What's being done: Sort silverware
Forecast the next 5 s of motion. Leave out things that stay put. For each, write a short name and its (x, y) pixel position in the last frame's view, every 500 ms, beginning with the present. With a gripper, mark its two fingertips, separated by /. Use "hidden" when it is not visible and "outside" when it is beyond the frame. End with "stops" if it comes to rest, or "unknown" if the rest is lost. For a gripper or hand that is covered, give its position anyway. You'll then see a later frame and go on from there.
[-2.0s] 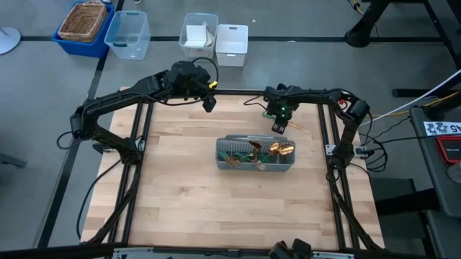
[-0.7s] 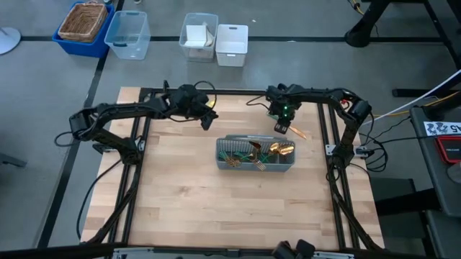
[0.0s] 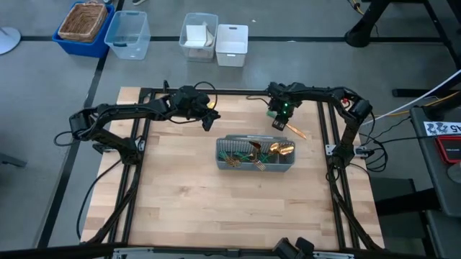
gold knife with green handle: (286, 125) (286, 125) (286, 125) (286, 125) (286, 125) (280, 120) (272, 108) (268, 98) (265, 95) (260, 98) (256, 100)
robot's left gripper: (219, 114)/(220, 117) (218, 114)/(220, 117) (218, 114)/(220, 117) (218, 114)/(220, 117) (218, 114)/(220, 117) (218, 114)/(220, 117) (221, 111)/(223, 114) (224, 103)/(226, 106) (223, 90)/(226, 92) (234, 90)/(236, 89) (238, 88)/(240, 88)
robot's right gripper: (282, 123)/(284, 120) (284, 123)/(285, 120) (284, 125)/(285, 122) (283, 126)/(283, 125) (282, 125)/(283, 123) (277, 119)/(278, 118) (269, 107)/(270, 105) (265, 95)/(265, 94) (262, 92)/(263, 91) (258, 96)/(258, 95) (252, 99)/(253, 97)

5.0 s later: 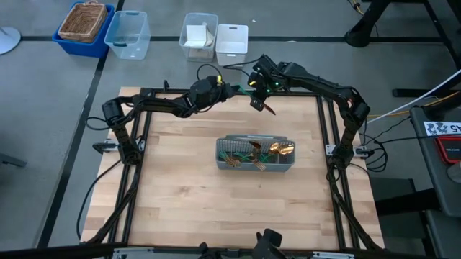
gold knife with green handle: (256, 100) (254, 100) (251, 98) (245, 89) (229, 68) (212, 47) (219, 55) (225, 63) (230, 69) (232, 72) (233, 73)
robot's left gripper: (238, 88)/(240, 88) (238, 88)/(240, 88) (239, 88)/(239, 88) (233, 79)/(233, 79) (211, 48)/(211, 48) (187, 50)/(187, 50) (192, 59)/(192, 59) (199, 63)/(199, 64) (202, 67)/(202, 67) (204, 71)/(204, 72) (206, 72)/(205, 72)
robot's right gripper: (252, 99)/(253, 97) (250, 99)/(251, 97) (250, 99)/(251, 97) (251, 97)/(253, 91) (250, 64)/(254, 58) (264, 69)/(269, 64) (255, 72)/(258, 69) (248, 80)/(249, 75) (243, 80)/(244, 74) (246, 80)/(246, 74) (248, 78)/(248, 72)

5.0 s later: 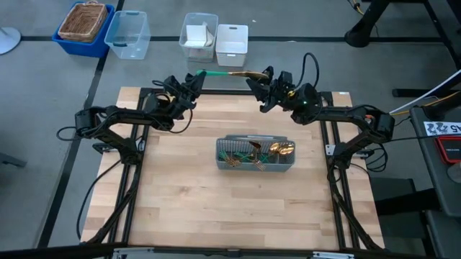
gold knife with green handle: (233, 73) (233, 74) (233, 79) (235, 98) (236, 117) (237, 133) (238, 140) (236, 143) (234, 153) stops
robot's left gripper: (206, 72)/(205, 72) (206, 72)/(206, 72) (208, 72)/(207, 74) (198, 74)/(196, 77) (191, 77)/(189, 79) (195, 85)/(193, 87) (197, 89)/(195, 92) (195, 88)/(193, 92) (188, 92)/(186, 97) (172, 101)/(172, 107) (185, 116)/(187, 122)
robot's right gripper: (248, 78)/(248, 72) (248, 76)/(248, 73) (249, 73)/(249, 73) (254, 80)/(254, 80) (251, 108)/(251, 107) (245, 124)/(245, 123) (243, 134)/(243, 133) (240, 137)/(240, 135) (239, 133)/(240, 129) (275, 102)/(277, 97) (296, 93)/(299, 88)

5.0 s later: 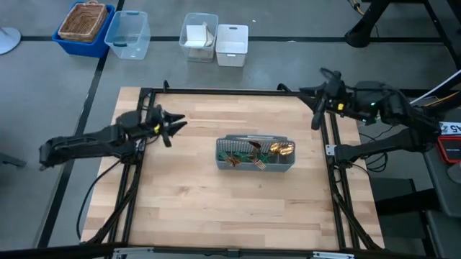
robot's left gripper: (185, 116)/(187, 122) (187, 124)/(188, 129) (188, 130)/(190, 135) (188, 130)/(190, 135) (188, 131)/(189, 135) (181, 127)/(182, 131) stops
robot's right gripper: (296, 93)/(299, 88) (293, 111)/(295, 107) (299, 122)/(300, 119) (297, 127)/(298, 125) (291, 134)/(293, 132) (291, 135)/(293, 132) (290, 137)/(292, 133) (288, 144)/(289, 140) (289, 157)/(288, 152) (289, 155)/(288, 150) (286, 149)/(286, 144)

